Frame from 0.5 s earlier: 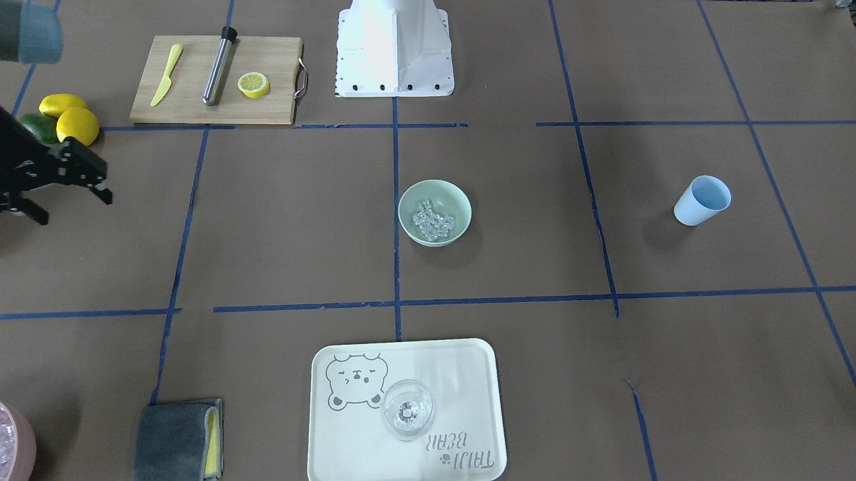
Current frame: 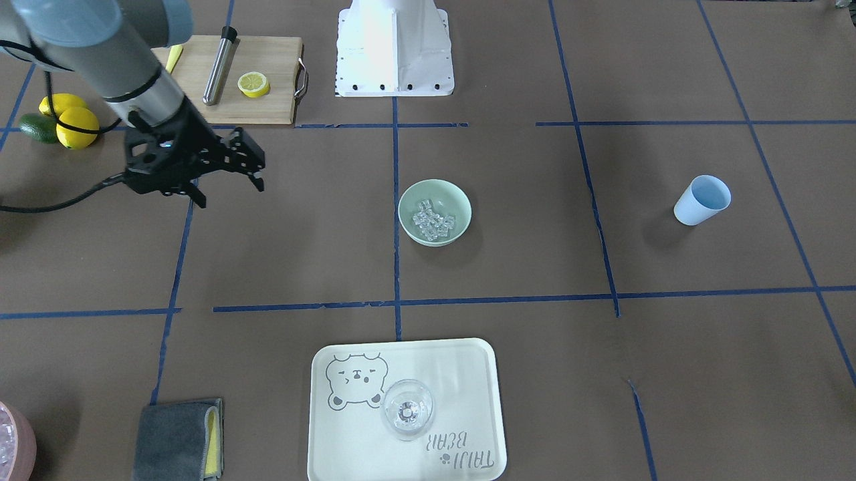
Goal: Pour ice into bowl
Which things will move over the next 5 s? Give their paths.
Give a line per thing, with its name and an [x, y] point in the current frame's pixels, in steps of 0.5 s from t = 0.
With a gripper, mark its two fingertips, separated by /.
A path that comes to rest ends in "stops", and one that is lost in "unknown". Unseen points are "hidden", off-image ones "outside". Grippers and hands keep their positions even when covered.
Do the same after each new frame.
green bowl with ice: [435, 212] [435, 212] [435, 212] [435, 212] [428, 215] [419, 219] [380, 221] [255, 216] [130, 211] [99, 218] [93, 228]
robot's right gripper: [280, 191]/[227, 206] [385, 216]/[334, 220] [423, 226]/[374, 228] [427, 221]/[381, 223] [411, 224]/[394, 225] [403, 226]/[401, 227] [352, 226]/[350, 226] [195, 221]/[193, 222] [80, 218]/[77, 218] [66, 235]/[64, 236] [63, 240]/[61, 241]

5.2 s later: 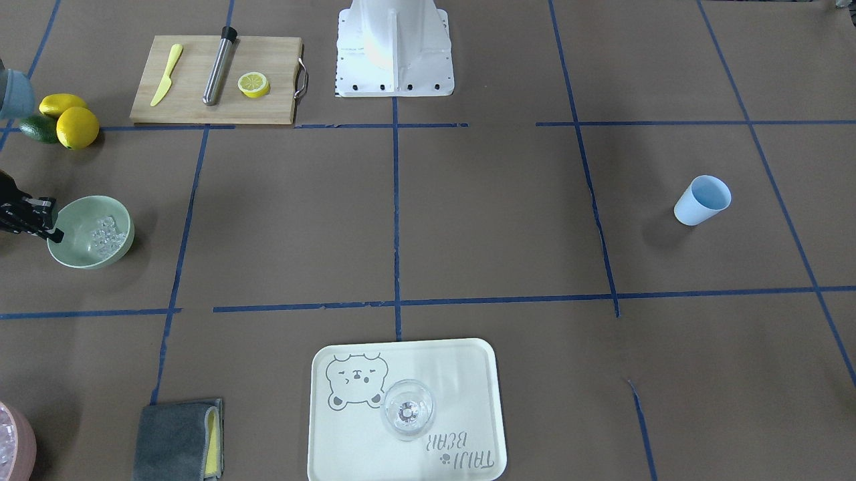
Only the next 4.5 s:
robot's right gripper: [63, 241]/[61, 241] [70, 240]/[55, 242] [54, 239]/[7, 247] outside outside outside outside outside stops

